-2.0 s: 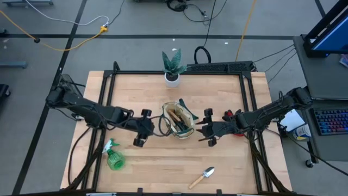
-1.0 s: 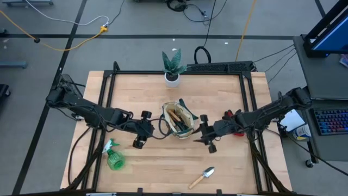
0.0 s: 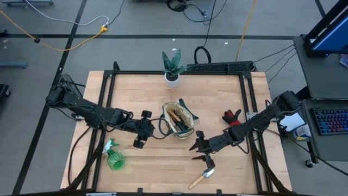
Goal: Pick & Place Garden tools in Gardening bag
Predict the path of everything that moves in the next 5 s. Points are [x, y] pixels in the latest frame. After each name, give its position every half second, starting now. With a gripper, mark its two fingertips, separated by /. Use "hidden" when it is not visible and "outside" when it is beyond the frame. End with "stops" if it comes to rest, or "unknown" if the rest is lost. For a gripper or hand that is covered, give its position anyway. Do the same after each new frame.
small trowel with wooden handle: [202, 177] [202, 177] [202, 177] [202, 177] [202, 177] [200, 175] [197, 171] [192, 160] [187, 141] [182, 127] [179, 117]
robot's right gripper: [192, 159]/[190, 151] [195, 167]/[192, 159] [200, 172]/[197, 164] [203, 180]/[200, 172] [203, 180]/[200, 173] [200, 176]/[198, 171] [197, 172]/[196, 170] [192, 166]/[191, 163] [186, 141]/[186, 139] [181, 123]/[181, 121] [178, 116]/[179, 114]

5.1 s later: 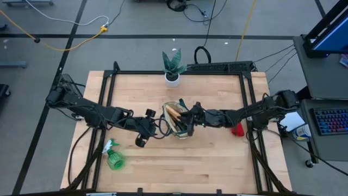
small trowel with wooden handle: [178, 115] [179, 114] [179, 114] [180, 114] [180, 115] [180, 115] [180, 116] [180, 117] [180, 122] stops
robot's left gripper: [160, 127]/[158, 134] [164, 118]/[163, 125] [173, 112]/[171, 117] [177, 110]/[175, 115] [177, 110]/[176, 112] [177, 112]/[176, 114] [176, 114]/[174, 116] [174, 115]/[173, 116] [178, 113]/[176, 114] [177, 116]/[175, 117] [179, 115]/[175, 118]
robot's right gripper: [177, 116]/[178, 114] [178, 115]/[179, 113] [179, 116]/[180, 115] [179, 117]/[180, 115] [179, 117]/[181, 115] [179, 120]/[180, 117] [179, 122]/[180, 114] [182, 117]/[184, 109] stops

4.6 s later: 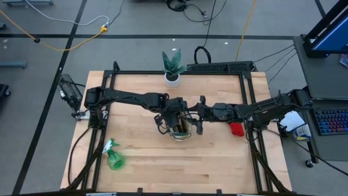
robot's left gripper: [178, 116]/[175, 117] [179, 114]/[175, 117] [178, 112]/[175, 115] [173, 110]/[171, 113] [164, 121]/[162, 125] [153, 137]/[152, 141] [143, 151]/[142, 156] [128, 147]/[128, 151] [114, 145]/[115, 149] [117, 144]/[117, 148] [117, 141]/[116, 145]
robot's right gripper: [183, 117]/[184, 110] [183, 117]/[184, 110] [184, 119]/[185, 113] [185, 125]/[186, 118] stops

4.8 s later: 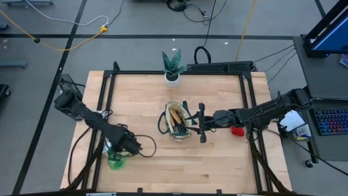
green spray bottle: [114, 156] [114, 156] [114, 156] [114, 155] [116, 154] [126, 150] [139, 143] [156, 133] [168, 124] [175, 120] [178, 119]
robot's left gripper: [117, 143]/[116, 147] [118, 141]/[117, 144] [117, 142]/[117, 146] [118, 142]/[117, 146] [117, 144]/[117, 144] [129, 139]/[129, 140] [144, 129]/[144, 130] [162, 123]/[162, 123] [174, 111]/[174, 111] [178, 104]/[178, 105] [179, 105]/[179, 106]

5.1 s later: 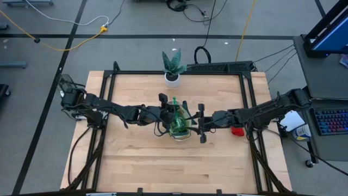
green spray bottle: [178, 119] [176, 121] [174, 123] [173, 125] stops
robot's left gripper: [179, 106]/[179, 106] [177, 110]/[177, 110] [176, 115]/[176, 115] [174, 114]/[174, 115] [174, 113]/[173, 118] [175, 112]/[174, 118] [172, 112]/[172, 113] [173, 114]/[173, 114] [173, 115]/[173, 115] [174, 115]/[174, 115] [175, 118]/[175, 118]

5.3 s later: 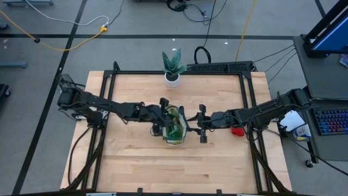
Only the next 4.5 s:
robot's left gripper: [175, 116]/[175, 117] [175, 128]/[175, 128] [175, 133]/[175, 133] [174, 135]/[174, 135] [175, 131]/[175, 131] [173, 125]/[173, 126] [173, 121]/[172, 122] [172, 117]/[172, 119] [171, 114]/[171, 119] [171, 114]/[171, 119]
robot's right gripper: [187, 128]/[187, 121] [186, 127]/[187, 121] [187, 128]/[187, 121] [187, 127]/[187, 120] [206, 123]/[208, 118] [226, 121]/[231, 118] [230, 126]/[234, 122] [232, 123]/[236, 119] stops

